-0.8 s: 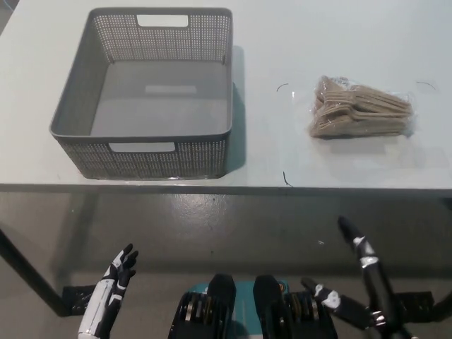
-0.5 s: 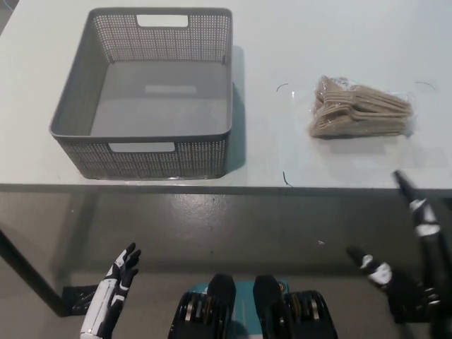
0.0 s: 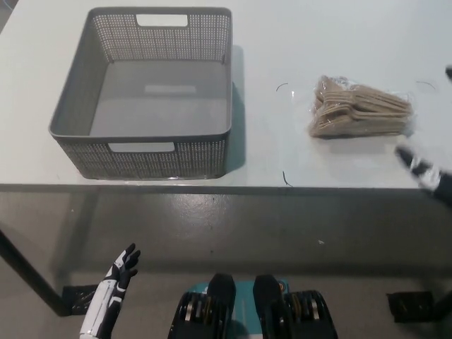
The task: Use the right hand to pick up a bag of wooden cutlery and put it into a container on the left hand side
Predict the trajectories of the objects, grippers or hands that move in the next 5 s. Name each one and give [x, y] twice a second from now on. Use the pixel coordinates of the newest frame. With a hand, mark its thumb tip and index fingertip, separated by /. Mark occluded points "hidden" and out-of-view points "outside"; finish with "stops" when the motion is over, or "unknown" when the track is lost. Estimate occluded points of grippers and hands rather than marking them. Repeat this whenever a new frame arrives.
clear bag of wooden cutlery: [359, 109] [359, 109] [359, 109] [359, 109] [359, 109] [359, 109] [359, 109] [359, 110] [358, 111] [356, 108] [349, 104]
left robot hand: [136, 270]/[134, 244] [137, 273]/[136, 246] [140, 283]/[139, 257] [141, 295]/[142, 269] [139, 293]/[140, 267] [138, 294]/[139, 268] [138, 296]/[141, 270] [139, 297]/[142, 271] [141, 298]/[144, 272] stops
right robot hand: [397, 148]/[447, 69] [396, 55]/[449, 23] [378, 60]/[410, 31] [356, 107]/[363, 64] [362, 115]/[363, 74] [375, 100]/[375, 59] [379, 109]/[380, 72] [377, 125]/[378, 91] [374, 128]/[377, 94] [372, 127]/[377, 93] [365, 124]/[371, 89]

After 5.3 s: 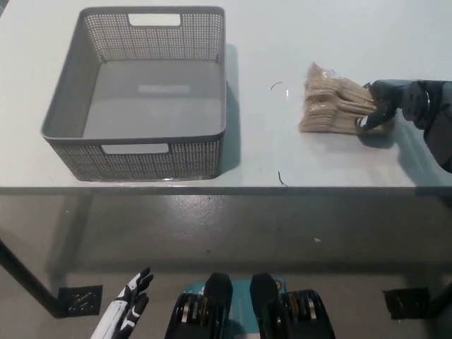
clear bag of wooden cutlery: [343, 103] [325, 97] [326, 70] [297, 43] [242, 23] [160, 23] [136, 94] [138, 101] stops
left robot hand: [146, 296]/[149, 268] [150, 294]/[151, 265] [150, 294]/[151, 265] [151, 296]/[152, 267] [153, 298]/[153, 268] [155, 302]/[155, 272] [160, 304]/[160, 274] [164, 300]/[164, 269] [166, 302]/[163, 270] [155, 296]/[158, 267] [145, 287]/[148, 261]
right robot hand: [357, 123]/[363, 88] [343, 106]/[341, 73] [344, 78]/[347, 48] [315, 53]/[323, 23] [261, 33]/[272, 1] [182, 25]/[196, 0] [154, 48]/[170, 0] [179, 43]/[208, 0] [251, 50]/[283, 0] [303, 143]/[334, 73] [324, 257]/[362, 189]

